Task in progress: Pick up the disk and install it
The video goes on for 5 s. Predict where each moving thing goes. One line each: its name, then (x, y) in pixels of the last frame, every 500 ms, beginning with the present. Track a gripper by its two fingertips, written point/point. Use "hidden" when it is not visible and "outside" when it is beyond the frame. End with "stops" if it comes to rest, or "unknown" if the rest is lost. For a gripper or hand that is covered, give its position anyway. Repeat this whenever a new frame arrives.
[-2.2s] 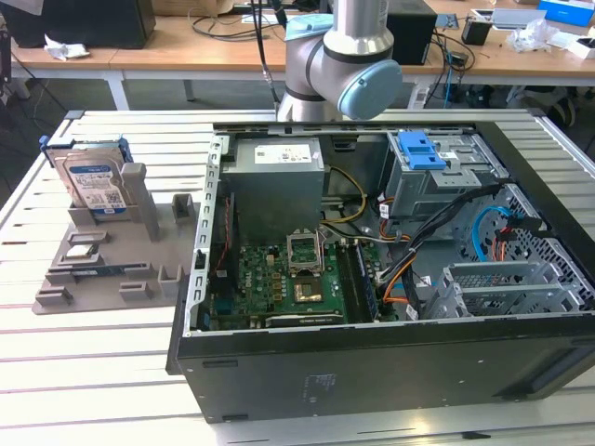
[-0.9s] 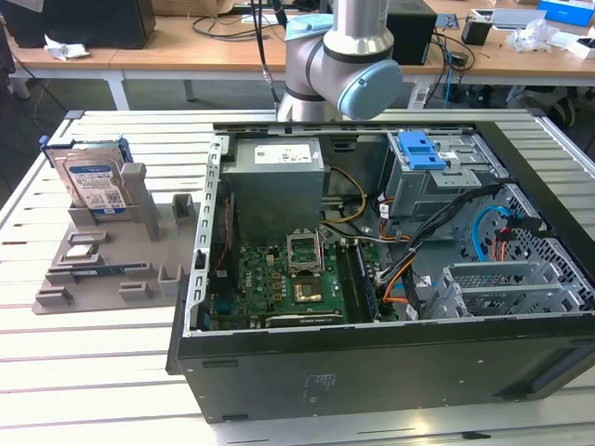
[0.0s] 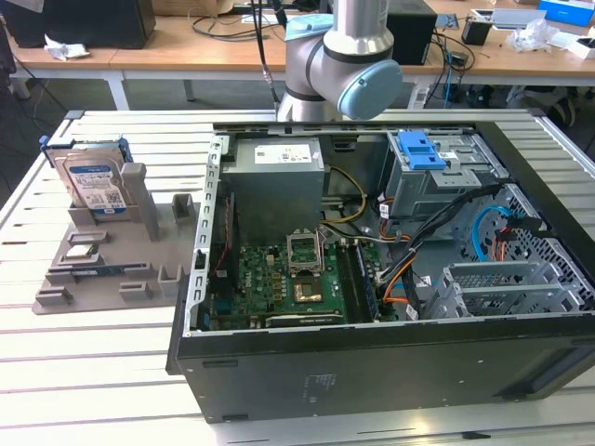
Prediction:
black robot gripper: outside outside outside outside outside outside (27, 131)/(36, 107) (32, 133)/(41, 109) (37, 135)/(46, 111) (42, 137)/(51, 112) (44, 141)/(54, 117)

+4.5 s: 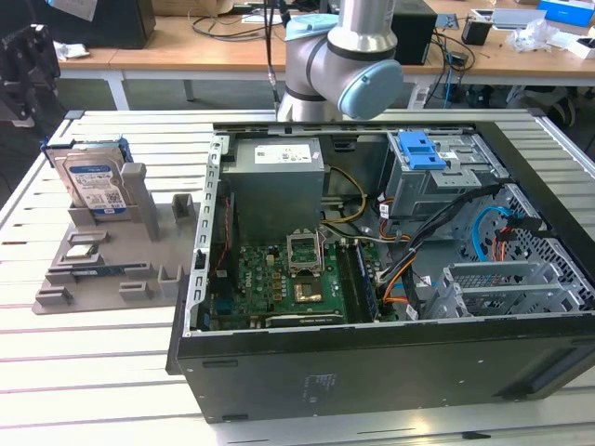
black robot gripper: (42, 137)/(51, 112) (44, 141)/(54, 117) (47, 145)/(56, 121) (50, 149)/(59, 126) (54, 153)/(63, 130) (59, 158)/(71, 133) (62, 160)/(73, 136) (65, 164)/(76, 140) (68, 170)/(78, 146) (70, 173)/(80, 150) (72, 176)/(82, 152)

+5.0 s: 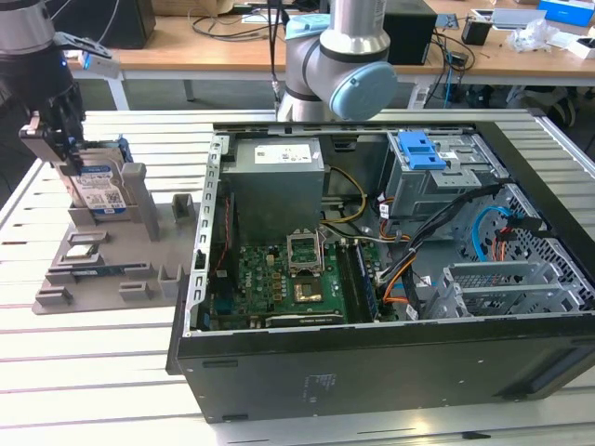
hard disk in blue caddy: (96, 180) (96, 180) (96, 180) (96, 180) (96, 179) (97, 178) (97, 178) (96, 175) (95, 172) (94, 170) (93, 167)
black robot gripper: (72, 176)/(82, 152) (72, 176)/(82, 154) (73, 176)/(81, 156) (73, 175)/(80, 159) (74, 174)/(79, 161) (74, 174)/(79, 162) (74, 174)/(79, 162) (73, 170)/(77, 158) (71, 167)/(76, 155) (70, 164)/(74, 152) (68, 162)/(73, 150)

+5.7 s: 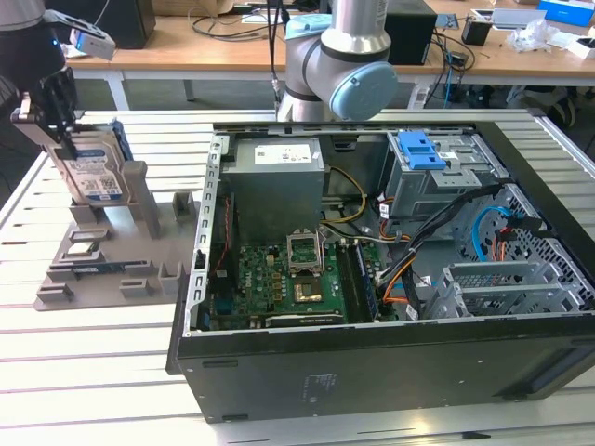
hard disk in blue caddy: (91, 164) (90, 163) (89, 161) (88, 159) (88, 157) (86, 154) (84, 149) (82, 145) (81, 143) (79, 138) (77, 133)
black robot gripper: (67, 160)/(72, 148) (66, 158)/(70, 146) (65, 156)/(69, 144) (64, 154)/(68, 142) (63, 152)/(67, 140) (61, 148)/(65, 136) (58, 143)/(63, 131) (56, 138)/(61, 126) (54, 135)/(59, 123) (52, 131)/(57, 119) (49, 126)/(54, 114)

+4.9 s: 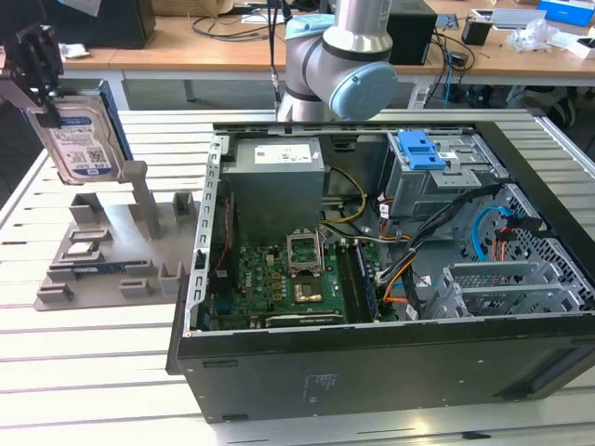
hard disk in blue caddy: (77, 135) (75, 128) (72, 122) (70, 118) (68, 113) (64, 106) (61, 98) (58, 91) (55, 85) (51, 77) (44, 60)
black robot gripper: (49, 127)/(55, 115) (46, 120)/(51, 108) (43, 113)/(48, 101) (40, 108)/(46, 96) (37, 103)/(43, 91) (33, 95)/(38, 83) (29, 87)/(34, 75) (25, 80)/(30, 68) (21, 73)/(27, 62) (17, 64)/(22, 53) (8, 46)/(14, 35)

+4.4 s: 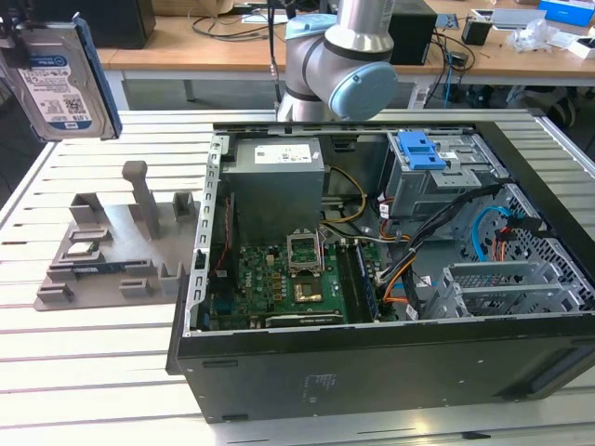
hard disk in blue caddy: (53, 80) (45, 63) (38, 47) (33, 36) (34, 33) (43, 33) (60, 33) (82, 33) (108, 33) (136, 33) (152, 33)
black robot gripper: (19, 68)/(24, 57) (10, 50)/(16, 39) (2, 32)/(7, 21) outside outside (6, 15)/(12, 5) (23, 15)/(29, 5) (47, 15)/(52, 5) (75, 15)/(80, 5) (106, 15)/(110, 5) (124, 16)/(127, 6)

